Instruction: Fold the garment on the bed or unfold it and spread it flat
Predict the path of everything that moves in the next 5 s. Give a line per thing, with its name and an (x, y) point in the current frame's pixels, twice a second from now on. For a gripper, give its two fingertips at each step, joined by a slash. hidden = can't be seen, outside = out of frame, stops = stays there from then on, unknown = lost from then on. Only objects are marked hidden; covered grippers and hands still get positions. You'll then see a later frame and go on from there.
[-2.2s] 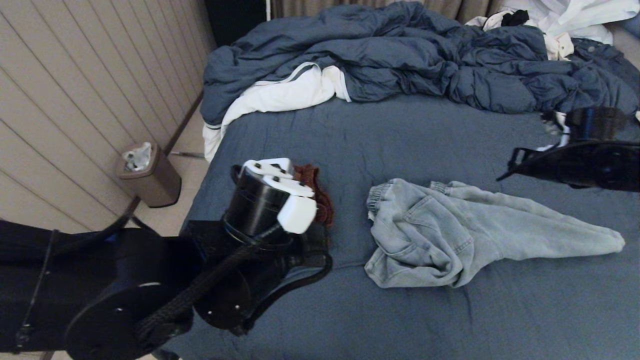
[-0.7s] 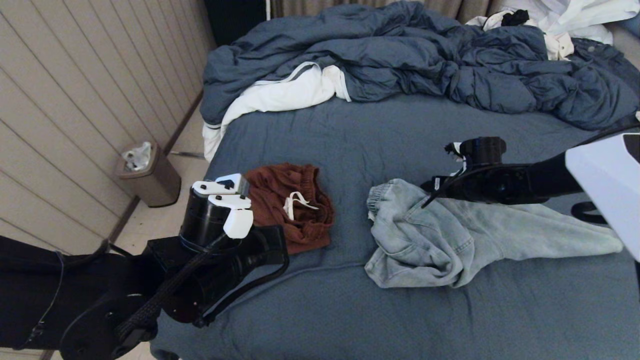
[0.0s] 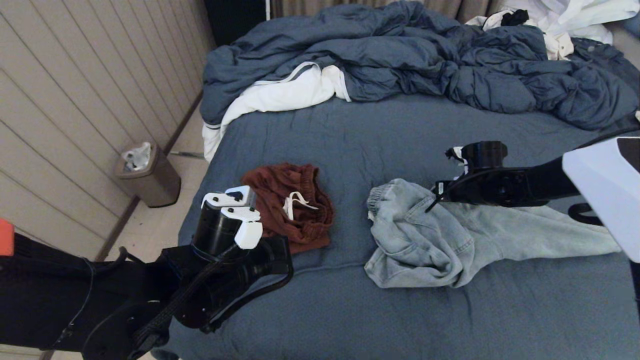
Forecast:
light blue jeans: (468, 231) (466, 219) (474, 205) stops
robot's left gripper: (283, 239)/(284, 239) (285, 238)/(285, 238) (286, 228)/(287, 228) stops
robot's right gripper: (448, 190)/(454, 189) (465, 152)/(469, 152) (508, 132)/(512, 133) (523, 140)/(527, 140) (517, 149)/(530, 150) (510, 141)/(542, 145) (499, 131)/(539, 139) (479, 198)/(494, 198) (479, 240)/(480, 239) (448, 242)/(449, 242) (446, 245)/(447, 245)

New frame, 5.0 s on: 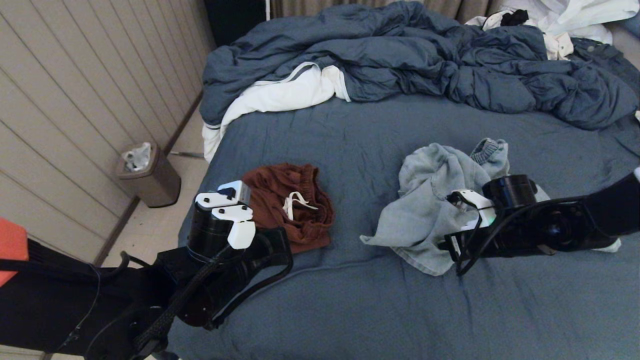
light blue jeans: (477, 208) (477, 208) (477, 208) (477, 208) (477, 208) (477, 207) (476, 214) (484, 233) (489, 242) stops
robot's left gripper: (282, 230)/(283, 229) (283, 231)/(284, 231) (283, 233)/(284, 233) (283, 234)/(284, 234) (283, 235)/(284, 235) (284, 236)/(285, 235) (285, 236)/(286, 236) (289, 243)/(290, 242) stops
robot's right gripper: (446, 245)/(447, 245) (456, 254)/(457, 254) (453, 263)/(460, 260) (440, 267)/(462, 258) (436, 273)/(453, 265) (442, 262)/(445, 261) (465, 274)/(467, 273) (534, 328)/(537, 327) (553, 354)/(557, 354) outside (543, 344)/(580, 338)

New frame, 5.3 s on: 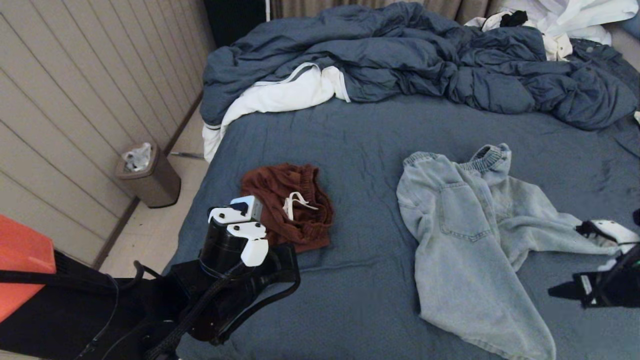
robot's right gripper: (554, 295)/(599, 293) (601, 246)/(628, 251) (636, 255)/(638, 255) (639, 276)/(639, 276) (596, 264)/(597, 264) (555, 235)/(556, 236) (555, 183)/(557, 184) (534, 170)/(536, 170) (557, 183)/(559, 184) (548, 182)/(568, 186) (523, 215)/(555, 219)

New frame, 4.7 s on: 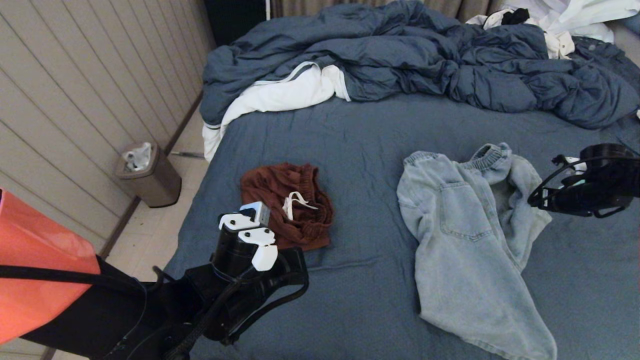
light blue jeans: (477, 244) (477, 244) (476, 244) (479, 246) (488, 253) (491, 255) (493, 258) (494, 259) (495, 260) (495, 260) (499, 263)
robot's right gripper: (530, 205)/(556, 209) (521, 215)/(555, 219) (522, 220)/(545, 223) (543, 227)/(545, 227) (591, 268)/(593, 269) (604, 293)/(606, 294) (592, 294)/(622, 300) (588, 285)/(631, 294) (586, 292)/(621, 300) (598, 301)/(600, 302) (623, 328)/(625, 329)

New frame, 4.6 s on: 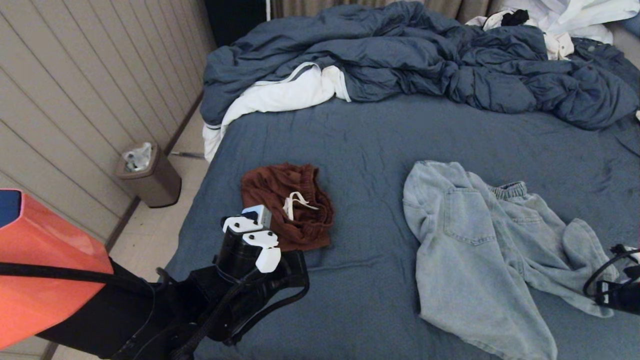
light blue jeans: (495, 260) (499, 264) (504, 267) (507, 270) stops
robot's left gripper: (301, 252)/(302, 252) (301, 251)/(302, 251) (300, 251)/(301, 250) (300, 250)/(301, 250) (300, 249)/(301, 249) (300, 249)/(301, 249) (300, 249)/(301, 249) (300, 248)/(301, 248) (300, 248)/(301, 248) (300, 250)/(301, 250) (305, 236)/(306, 236)
robot's right gripper: (602, 304)/(604, 305) (624, 335)/(627, 335) (614, 355)/(617, 356) outside outside outside (568, 343)/(601, 349) (561, 312)/(602, 319) (548, 290)/(588, 299) (541, 295)/(583, 305) (568, 264)/(600, 277)

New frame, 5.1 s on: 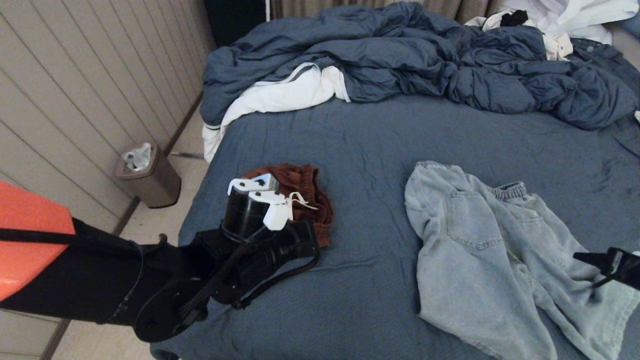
robot's left gripper: (312, 226)/(313, 226) (359, 217)/(360, 217) (370, 220)/(371, 220) (389, 233)/(390, 233) (389, 236)/(390, 236) (384, 240)/(385, 240) (381, 236)/(382, 236) (383, 229)/(384, 229) (385, 224)/(386, 224) (378, 221)/(379, 220) (377, 222)/(378, 221)
robot's right gripper: (577, 259)/(602, 269) (605, 280)/(607, 281) (610, 276)/(611, 277) (597, 257)/(598, 258) (583, 271)/(585, 272) (608, 306)/(609, 307) (638, 343)/(639, 343) (639, 308)/outside (613, 276)/(614, 277) (623, 312)/(624, 313) (628, 357)/(630, 358)

